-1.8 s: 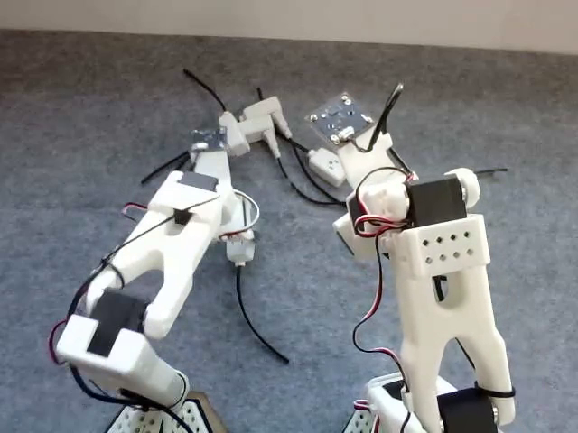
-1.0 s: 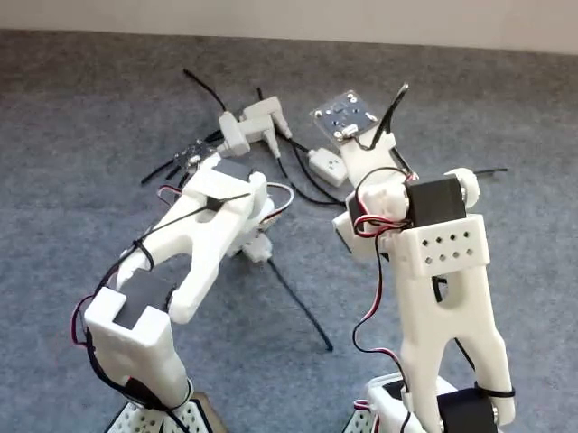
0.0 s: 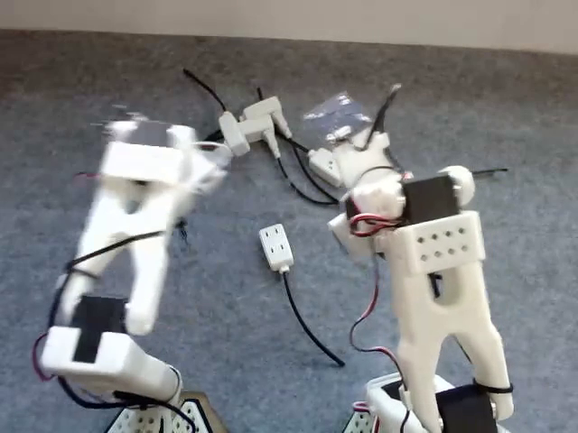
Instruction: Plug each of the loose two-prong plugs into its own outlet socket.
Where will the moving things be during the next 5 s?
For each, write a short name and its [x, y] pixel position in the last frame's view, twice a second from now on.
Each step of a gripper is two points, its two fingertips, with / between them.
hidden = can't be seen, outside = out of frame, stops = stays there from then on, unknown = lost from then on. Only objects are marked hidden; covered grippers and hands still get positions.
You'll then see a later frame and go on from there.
white two-prong plug with black cord: [398, 238] [302, 215] [285, 208] [289, 208] [289, 212] [288, 211] [288, 215] [289, 225] [289, 235] [295, 232] [302, 229]
left gripper: [181, 226]/[215, 192] [88, 285]/[107, 235] [100, 298]/[143, 246] stops
right gripper: [378, 235]/[393, 223] [280, 217]/[294, 204] [266, 207]/[280, 195] [270, 205]/[285, 193] [270, 207]/[286, 195] [270, 206]/[285, 194] [270, 210]/[286, 198] [271, 220]/[287, 209] [272, 230]/[287, 219] [278, 223]/[294, 212] [284, 217]/[300, 206]

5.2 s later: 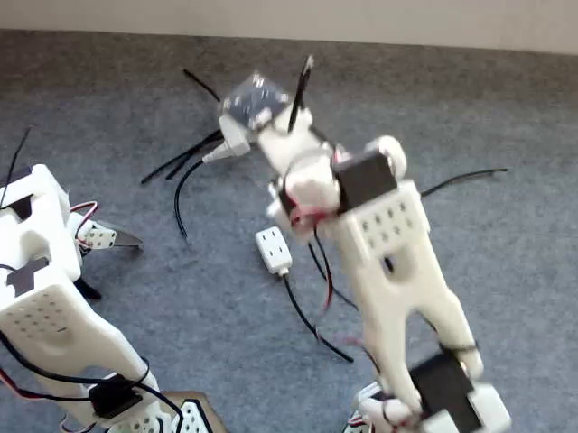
white two-prong plug with black cord: [304, 227] [319, 278] [335, 281] [319, 275] [308, 280] [307, 301] [307, 326] stops
left gripper: [100, 298]/[143, 245] [143, 233]/[196, 218] [201, 204]/[260, 207] [220, 200]/[281, 201] [237, 213]/[289, 229] [231, 216]/[281, 229] [219, 215]/[269, 221] [155, 236]/[212, 219] [108, 257]/[161, 237] [107, 258]/[159, 237] [99, 261]/[151, 238]
right gripper: [286, 214]/[303, 203] [301, 264]/[316, 253] [317, 267]/[333, 256] [301, 260]/[317, 249] [290, 266]/[307, 255] [287, 263]/[312, 247] [285, 256]/[321, 235] [291, 287]/[325, 264] [288, 323]/[315, 299] [288, 332]/[310, 309] [288, 332]/[306, 313]

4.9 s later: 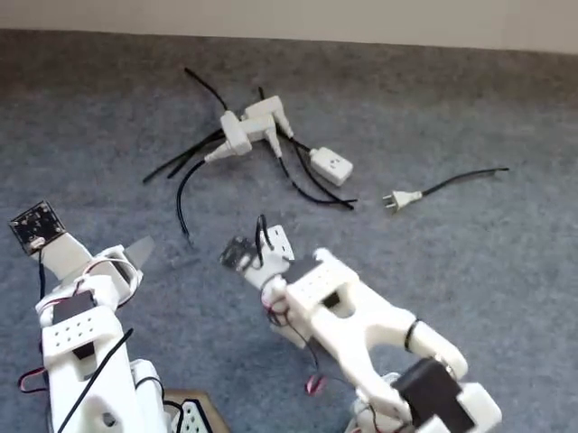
white outlet socket with black cord: [289, 272] [290, 271] [318, 261] [358, 249] [363, 253] [363, 253] [363, 253] [363, 253] hidden hidden [363, 253]
white two-prong plug with black cord: [307, 331] [314, 316] [356, 289] [451, 275] [528, 265] [460, 248] [381, 237] [351, 263] [336, 270] [343, 272] [360, 270]
left gripper: [99, 261]/[151, 238] [99, 261]/[151, 238] [99, 261]/[151, 238] [99, 261]/[151, 238] [106, 258]/[158, 237] [143, 242]/[199, 229] [202, 209]/[258, 200] [255, 177]/[309, 176] [271, 195]/[320, 204] [288, 220]/[336, 233] [284, 220]/[333, 230]
right gripper: [288, 334]/[308, 313] [292, 312]/[305, 298] [336, 281]/[350, 267] [437, 262]/[452, 250] [518, 253]/[531, 240] [443, 237]/[457, 222] [362, 224]/[378, 210] [333, 250]/[349, 237] [318, 256]/[334, 244] [325, 259]/[341, 247] [341, 258]/[358, 245]

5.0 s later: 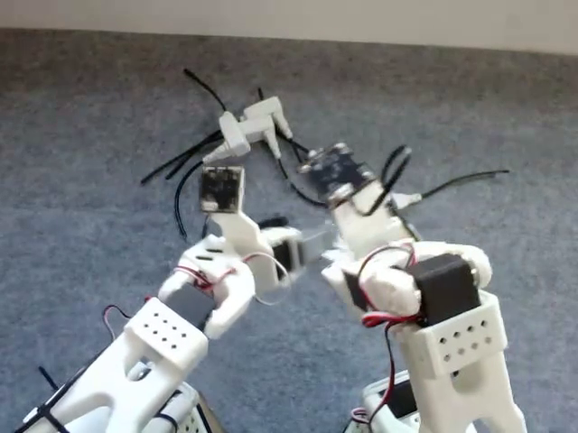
white outlet socket with black cord: [363, 253] [363, 253] [363, 253] [364, 253] [368, 260] [364, 281] [361, 306] [361, 317] [364, 318] [365, 319] [352, 334]
white two-prong plug with black cord: [360, 270] [423, 248] [449, 247] [449, 247] [450, 247] [455, 246] [461, 246] stops
left gripper: [284, 220]/[333, 230] [241, 198]/[294, 190] [279, 222]/[325, 223] [300, 223]/[339, 213] [312, 241]/[350, 230] [315, 260]/[355, 253] [317, 279]/[359, 281] [322, 267]/[364, 273] [330, 280]/[370, 281] [327, 294]/[364, 290] [328, 298]/[353, 294]
right gripper: [341, 258]/[358, 245] [403, 239]/[419, 229] [429, 236]/[446, 227] [429, 236]/[446, 227] [430, 236]/[447, 227] [436, 236]/[453, 227] [443, 235]/[460, 226] stops

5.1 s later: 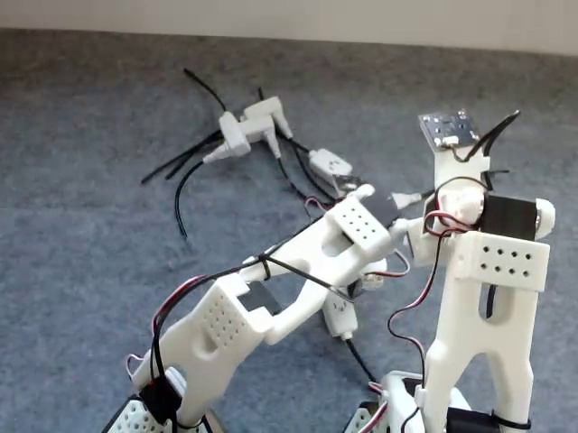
white outlet socket with black cord: [349, 338] [281, 355] [228, 368] [228, 368] [228, 368] [226, 352] [223, 324] [221, 297] [237, 197] [237, 244] [284, 161]
left gripper: [329, 299]/[351, 294] [288, 233]/[320, 231] [242, 186]/[285, 189] [195, 228]/[248, 240] [206, 283]/[261, 300] [218, 285]/[263, 298] [219, 262]/[249, 270] [221, 239]/[234, 242] [233, 170]/[244, 171] [243, 192]/[254, 196] [284, 117]/[299, 122]

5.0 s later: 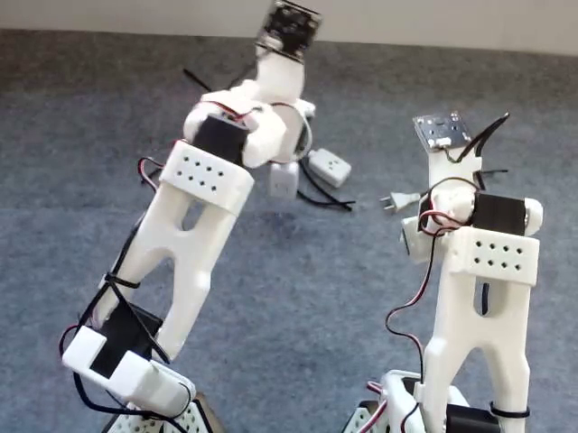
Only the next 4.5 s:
white outlet socket with black cord: [284, 161] [271, 181] [271, 181] [271, 181] [271, 181] [241, 140] [209, 97] [224, 134] [232, 187] [255, 192]
left gripper: [284, 117]/[299, 122] [266, 86]/[322, 93] [256, 157]/[311, 157] [239, 199]/[286, 202] [256, 207]/[286, 207] [219, 168]/[246, 173] [186, 127]/[212, 137] [191, 146]/[212, 169] [195, 181]/[207, 207] [219, 178]/[227, 204]

